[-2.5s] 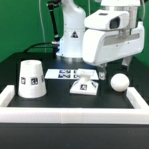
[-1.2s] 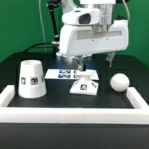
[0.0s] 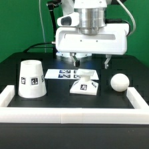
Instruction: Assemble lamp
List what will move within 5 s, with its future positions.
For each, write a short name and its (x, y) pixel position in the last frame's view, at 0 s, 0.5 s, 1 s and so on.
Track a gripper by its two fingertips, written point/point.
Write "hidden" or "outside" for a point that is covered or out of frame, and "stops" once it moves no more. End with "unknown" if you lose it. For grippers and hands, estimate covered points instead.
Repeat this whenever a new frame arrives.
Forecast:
white square lamp base: (85, 84) (85, 84) (85, 84) (85, 84) (84, 84) (83, 84) (84, 85) (92, 91) (104, 98) (117, 101) (119, 101)
gripper: (79, 67)/(102, 68) (75, 68)/(98, 68) (73, 69)/(95, 69) (74, 71)/(96, 71) (74, 74)/(96, 75) (75, 76)/(92, 76) (75, 76)/(92, 76) (82, 83)/(100, 82) (95, 90)/(114, 88) (110, 93)/(129, 91) (111, 93)/(132, 91)

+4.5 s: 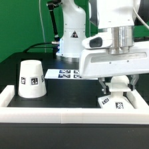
gripper: (110, 93)/(129, 91) (111, 93)/(132, 91) (104, 86)/(130, 84) (101, 74)/(126, 73) (100, 77)/(123, 76) (106, 76)/(129, 77) (103, 74)/(126, 76) (107, 75)/(130, 77) (108, 76)/(131, 78) (110, 80)/(133, 82) (110, 82)/(132, 84)

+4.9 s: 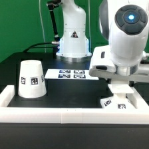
white lamp bulb: (120, 82) (120, 82) (120, 82) (118, 80) (114, 74) (113, 68) (113, 63) (115, 64) (116, 61) (118, 58) (119, 57)
gripper: (110, 82)/(132, 84) (109, 84)/(131, 86) (111, 85)/(129, 86) (109, 85)/(127, 86) (103, 73)/(122, 72) (102, 76)/(122, 76) (103, 64)/(123, 62) (104, 67)/(125, 65) (106, 61)/(127, 60) (108, 60)/(129, 58) (110, 56)/(132, 55)

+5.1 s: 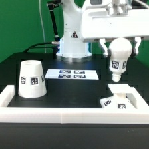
white lamp bulb: (119, 57) (122, 55) (123, 60) (125, 64) (124, 67) (123, 68) stops
gripper: (110, 55)/(132, 54) (112, 54)/(134, 53) (114, 57)/(136, 56) (115, 62)/(137, 61) (115, 66)/(136, 64) (114, 67)/(135, 66) (114, 67)/(135, 66) (113, 67)/(136, 66) (110, 62)/(136, 62) (111, 55)/(137, 55) (113, 61)/(138, 59)

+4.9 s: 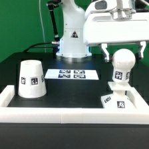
gripper: (112, 61)/(137, 59) (112, 63)/(137, 60) (110, 64)/(135, 60) (112, 64)/(133, 61) (112, 63)/(135, 61) (113, 62)/(135, 63) (115, 62)/(134, 63) (118, 61)/(130, 65) (117, 61)/(131, 65) (112, 63)/(135, 65) (109, 65)/(135, 64)

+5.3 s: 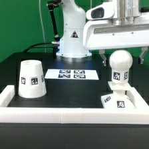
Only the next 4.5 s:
gripper: (109, 65)/(136, 63) (111, 66)/(133, 62) (113, 67)/(129, 61) (120, 67)/(124, 61) (123, 68)/(118, 63) (121, 68)/(117, 63) (116, 68)/(124, 64) (112, 67)/(127, 65) (109, 66)/(129, 65) (109, 64)/(132, 67)

